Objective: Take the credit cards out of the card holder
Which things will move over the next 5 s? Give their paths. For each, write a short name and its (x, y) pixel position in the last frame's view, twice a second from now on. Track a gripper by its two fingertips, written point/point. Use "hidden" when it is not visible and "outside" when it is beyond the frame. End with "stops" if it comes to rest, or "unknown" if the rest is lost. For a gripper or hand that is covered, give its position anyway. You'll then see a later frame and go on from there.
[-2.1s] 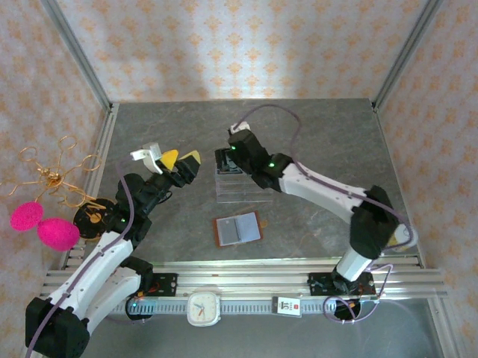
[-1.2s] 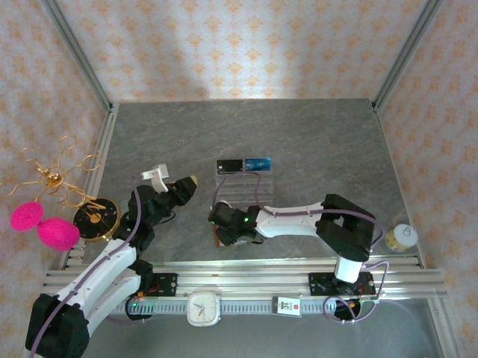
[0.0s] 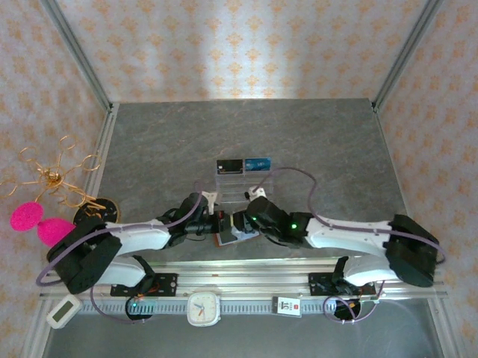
robot's left gripper: (232, 221)/(232, 221) (252, 228)/(252, 228) (228, 218)/(228, 218) (221, 225)/(221, 225) (220, 225)/(220, 225) (224, 228)/(224, 228) (223, 227)/(223, 227) (225, 224)/(225, 224) (223, 227)/(223, 227) (224, 225)/(224, 225) (235, 222)/(235, 222)
robot's right gripper: (236, 215)/(246, 213) (255, 213)/(263, 213) (238, 222)/(241, 221) (249, 226)/(249, 226) (235, 224)/(238, 224) (236, 227)/(239, 227) (235, 224)/(239, 223) (235, 224)/(239, 224) (238, 226)/(242, 226) (244, 226)/(244, 226) (246, 227)/(246, 227)

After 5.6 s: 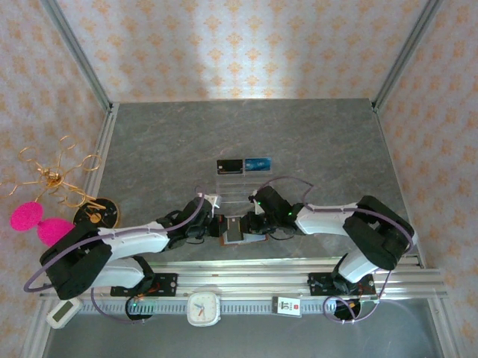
black credit card: (235, 229) (235, 229) (240, 228) (243, 229) (243, 228) (242, 192) (241, 148) (234, 156) (229, 163) stops
robot's left gripper: (228, 222)/(228, 222) (227, 225)/(227, 225) (224, 224)/(224, 224) (234, 226)/(234, 226) (235, 226)/(235, 226) (232, 221)/(233, 221) (207, 173)/(228, 176) (184, 167)/(209, 169) (180, 163)/(207, 165) stops
robot's right gripper: (240, 228)/(243, 228) (243, 228)/(243, 228) (249, 227)/(249, 227) (251, 229)/(251, 229) (248, 228)/(250, 228) (262, 212)/(262, 212) (248, 150)/(248, 150) (232, 150)/(232, 150) (230, 156)/(230, 156) (234, 158)/(234, 158) (234, 160)/(234, 160)

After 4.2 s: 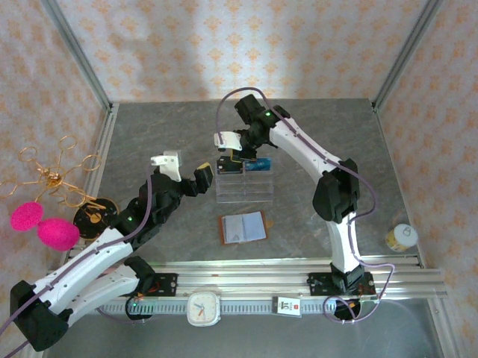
robot's left gripper: (178, 162)/(206, 164) (178, 162)/(205, 163) (180, 161)/(207, 163) (180, 168)/(204, 167) (188, 186)/(207, 184) (192, 193)/(208, 191) (204, 207)/(210, 205) (226, 224)/(226, 224) (254, 231)/(255, 231) (232, 219)/(232, 219) (225, 225)/(225, 225)
robot's right gripper: (233, 158)/(233, 158) (234, 159)/(234, 159) (231, 159)/(231, 152) (217, 150)/(222, 142) (224, 215)/(233, 209) (228, 230)/(238, 224) (232, 226)/(232, 226) (234, 223)/(236, 223) (254, 206)/(263, 206) (249, 211)/(253, 210) (236, 226)/(240, 225)

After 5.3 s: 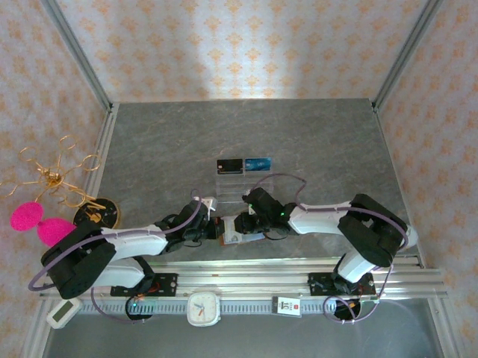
white credit card: (232, 230) (236, 228) (238, 227) (239, 227) (239, 227) (243, 227) (244, 228) (246, 229) (249, 229) stops
robot's left gripper: (225, 225)/(225, 225) (225, 220)/(225, 220) (230, 225)/(230, 225) (230, 225)/(230, 225) (230, 224)/(230, 224) (229, 223)/(229, 223) (237, 225)/(237, 225) (237, 224)/(237, 224) (237, 220)/(237, 220) (241, 224)/(241, 224) (241, 224)/(241, 224)
robot's right gripper: (236, 226)/(241, 226) (241, 221)/(246, 221) (240, 220)/(245, 220) (243, 223)/(247, 223) (246, 223)/(246, 223) (252, 223)/(252, 223) (249, 224)/(251, 225) (252, 225)/(252, 225) (257, 226)/(257, 226) (253, 226)/(257, 226) (256, 223)/(256, 223)

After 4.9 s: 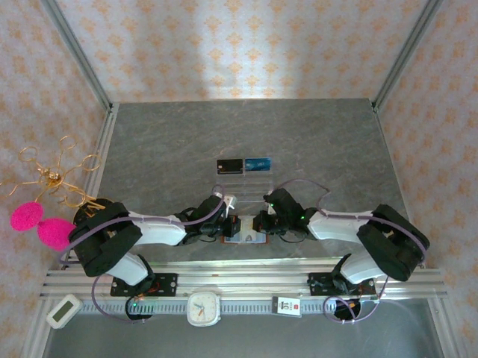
white credit card: (249, 229) (254, 199) (238, 163) (226, 158) (230, 172) (233, 176) (231, 179) (229, 183) stops
robot's left gripper: (241, 224)/(241, 224) (234, 211)/(243, 212) (202, 184)/(224, 186) (183, 178)/(208, 179) (172, 173)/(200, 172) (175, 173)/(202, 171) (176, 173)/(203, 172) (178, 172)/(205, 172) (182, 176)/(208, 176) (187, 184)/(210, 183) (188, 193)/(207, 191)
robot's right gripper: (254, 225)/(254, 225) (263, 203)/(263, 203) (243, 159)/(243, 159) (226, 155)/(226, 155) (230, 170)/(230, 170) (232, 175)/(232, 175) (233, 177)/(233, 177) (228, 181)/(228, 178) (216, 178)/(217, 170) (213, 185)/(219, 178) (233, 210)/(241, 206)

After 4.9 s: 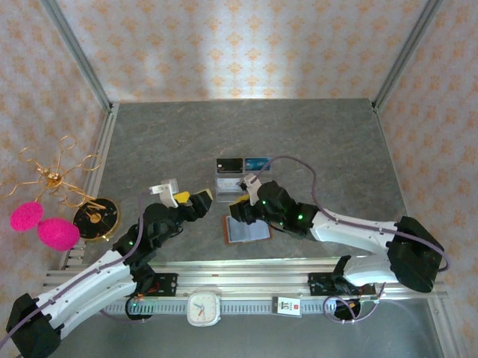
robot's left gripper: (188, 192)/(208, 190) (189, 200)/(206, 197) (193, 204)/(209, 202) (215, 218)/(219, 218) (238, 224)/(243, 225) (235, 215)/(238, 215) (224, 224)/(224, 224) stops
robot's right gripper: (230, 206)/(237, 201) (230, 225)/(238, 220) (234, 227)/(238, 225) (236, 224)/(236, 224) (245, 214)/(252, 213) (248, 210)/(253, 209) (234, 228)/(237, 227) (235, 229)/(238, 229) (237, 228)/(237, 228) (243, 228)/(243, 228) (237, 229)/(239, 229)

